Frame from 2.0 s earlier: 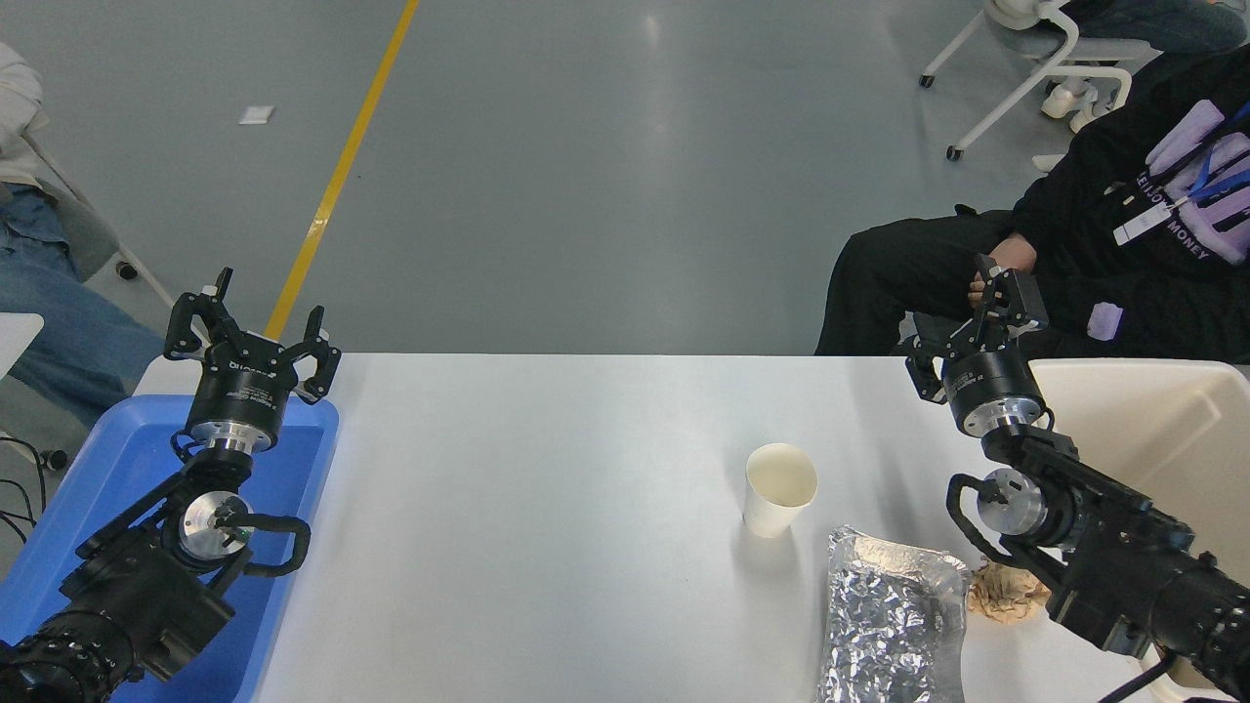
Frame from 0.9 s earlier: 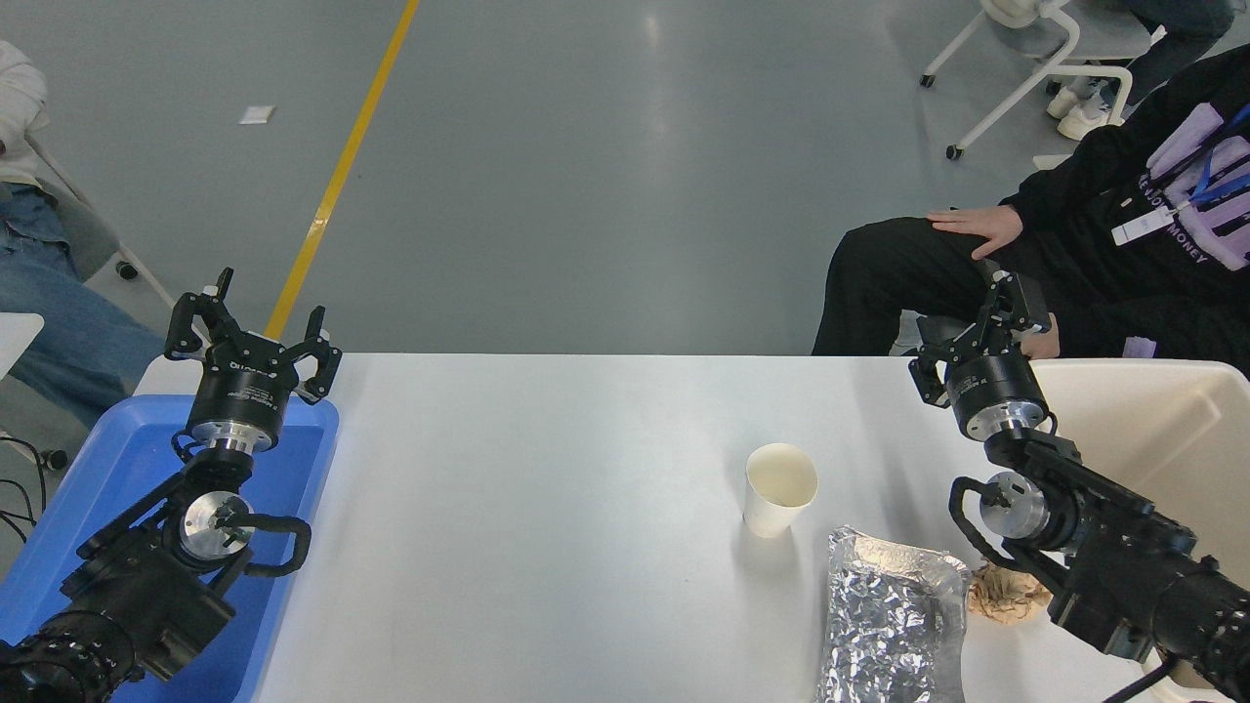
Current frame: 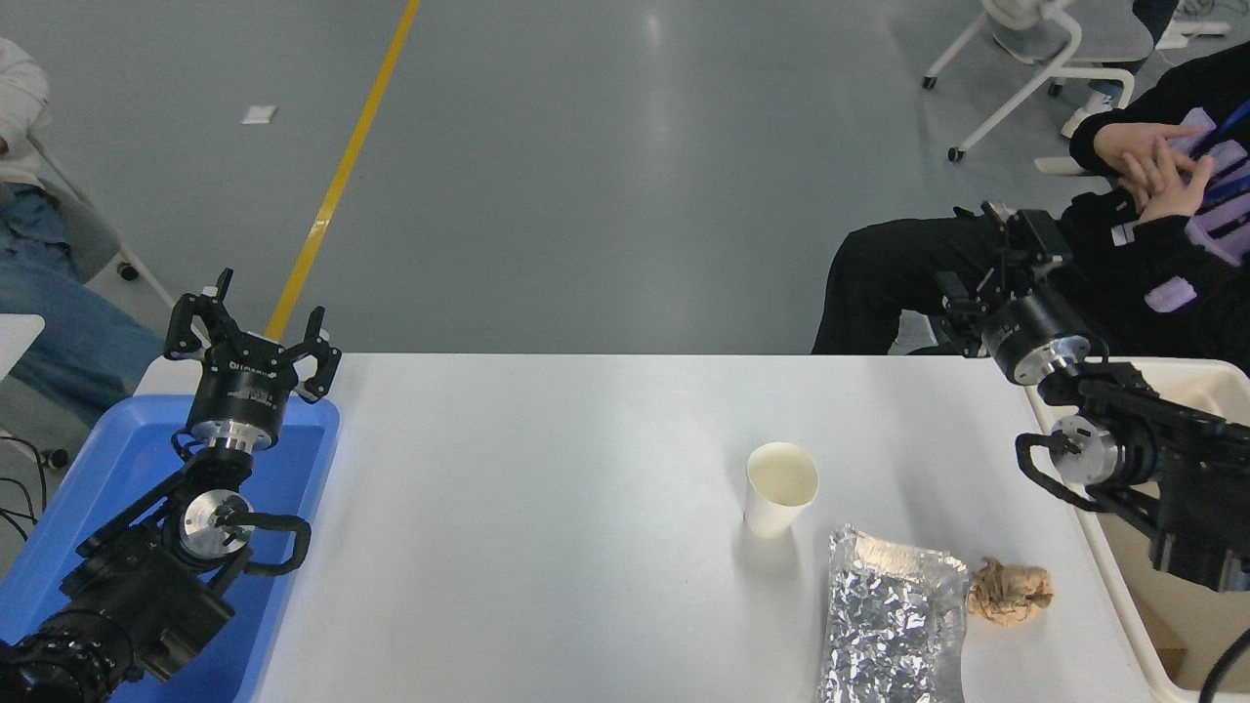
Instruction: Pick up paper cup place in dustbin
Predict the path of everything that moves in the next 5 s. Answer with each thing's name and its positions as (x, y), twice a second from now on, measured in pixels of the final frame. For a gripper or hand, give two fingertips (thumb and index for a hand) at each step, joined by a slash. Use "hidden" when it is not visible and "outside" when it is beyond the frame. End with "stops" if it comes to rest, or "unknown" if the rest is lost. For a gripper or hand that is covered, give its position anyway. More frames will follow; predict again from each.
human hand on the left: (1156, 135)/(1193, 131) (1137, 127)/(1170, 135) outside outside (1072, 186)/(1060, 180) (1075, 174)/(1061, 163) (1076, 195)/(1055, 176) outside (1098, 109)/(1084, 139) (1118, 103)/(1084, 133) (1111, 100)/(1081, 131)
human hand on the right: (1201, 162)/(1162, 145) (1170, 158)/(1135, 146) outside outside (1119, 203)/(1070, 182) (1102, 183)/(1070, 165) (1115, 187)/(1080, 197) outside (1135, 146)/(1078, 160) (1133, 150)/(1090, 157) (1123, 150)/(1100, 161)
robot's right gripper: (974, 202)/(937, 270) (913, 168)/(928, 240) (877, 150)/(931, 204) (847, 305)/(931, 314) (856, 290)/(953, 287) (725, 248)/(821, 268) (739, 263)/(820, 280) (788, 358)/(872, 360) (789, 430)/(865, 432) (789, 471)/(858, 475) (807, 481)/(818, 482)

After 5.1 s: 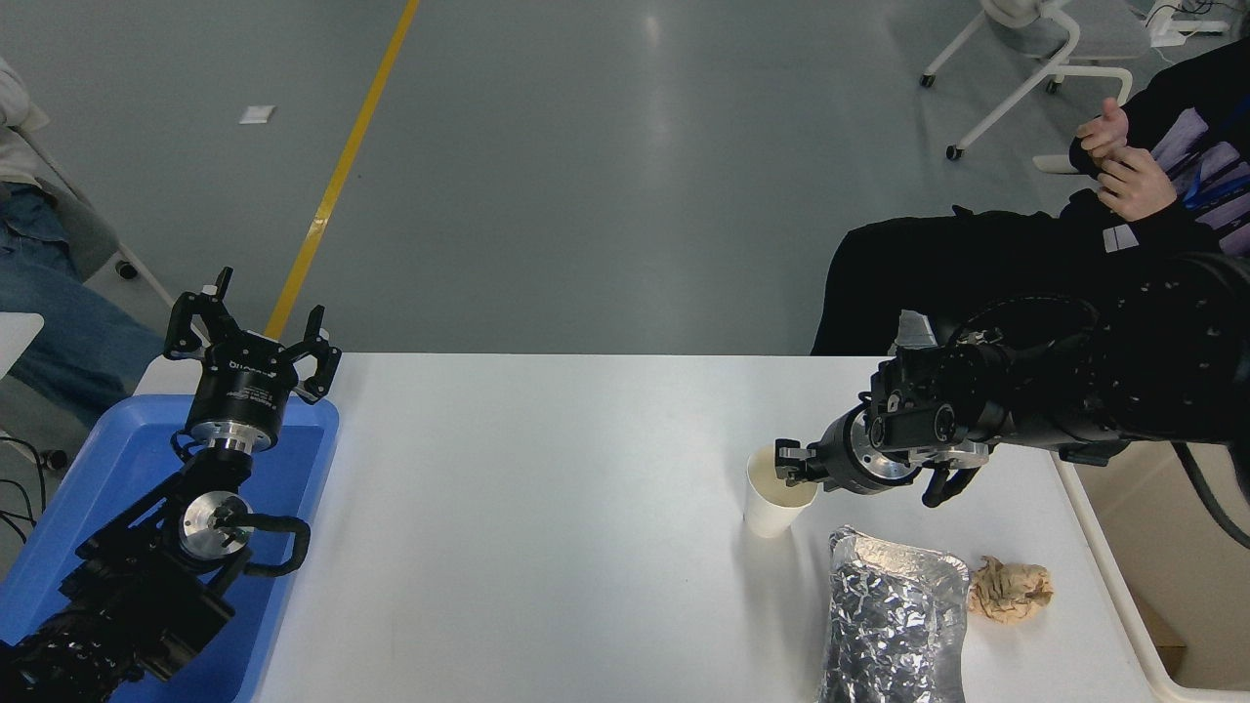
white paper cup: (779, 490) (777, 488) (805, 451) (851, 368) (899, 273) (1097, 267) (1242, 414) hidden hidden (1197, 521) (1133, 578)
human hand on the left: (1109, 100)/(1080, 131) (1115, 101)/(1084, 131) (1128, 108)/(1092, 131) outside outside (1122, 103)/(1085, 117) (1102, 86)/(1069, 112) (1119, 106)/(1084, 123) (1127, 113)/(1088, 127) (1135, 123)/(1094, 133) (1140, 124)/(1099, 133)
robot's right gripper: (812, 481)/(812, 481) (813, 480)/(813, 480) (846, 440)/(846, 440) (928, 367)/(928, 367) (954, 258)/(954, 258) (1179, 252)/(1179, 252) outside outside outside outside outside

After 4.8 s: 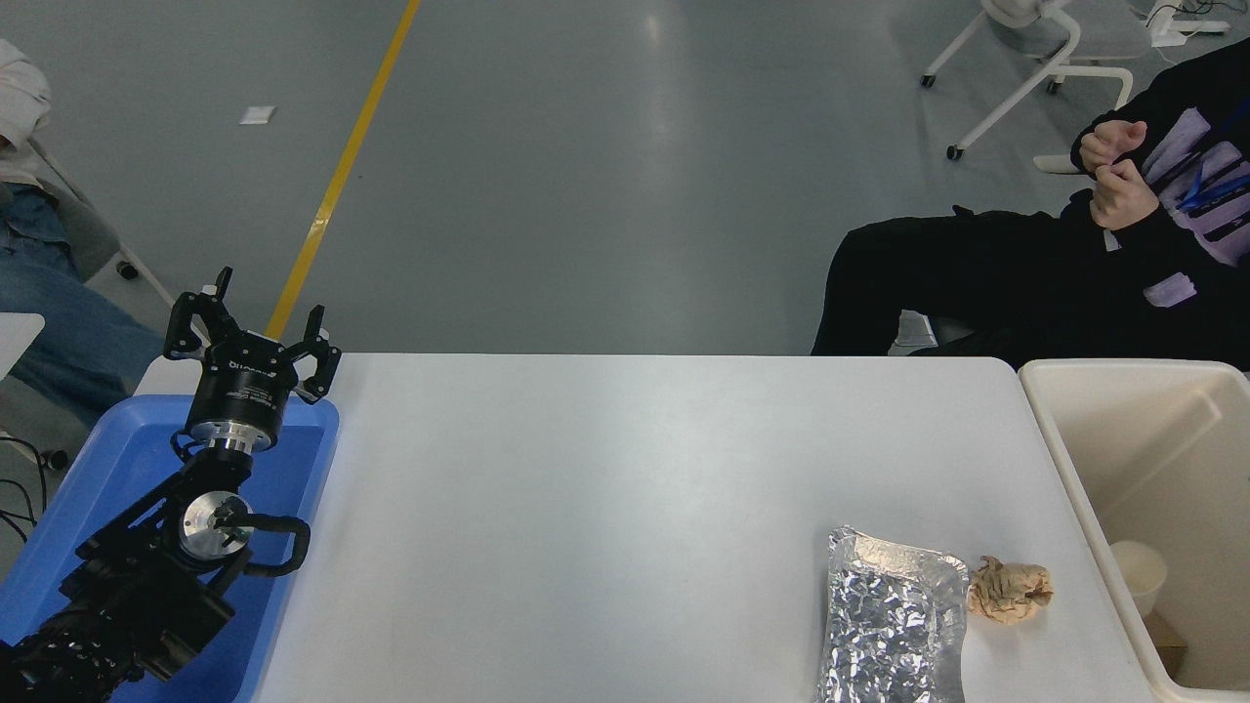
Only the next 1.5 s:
robot's right gripper: outside outside (1185, 397)/outside (1029, 310)/(1131, 346)

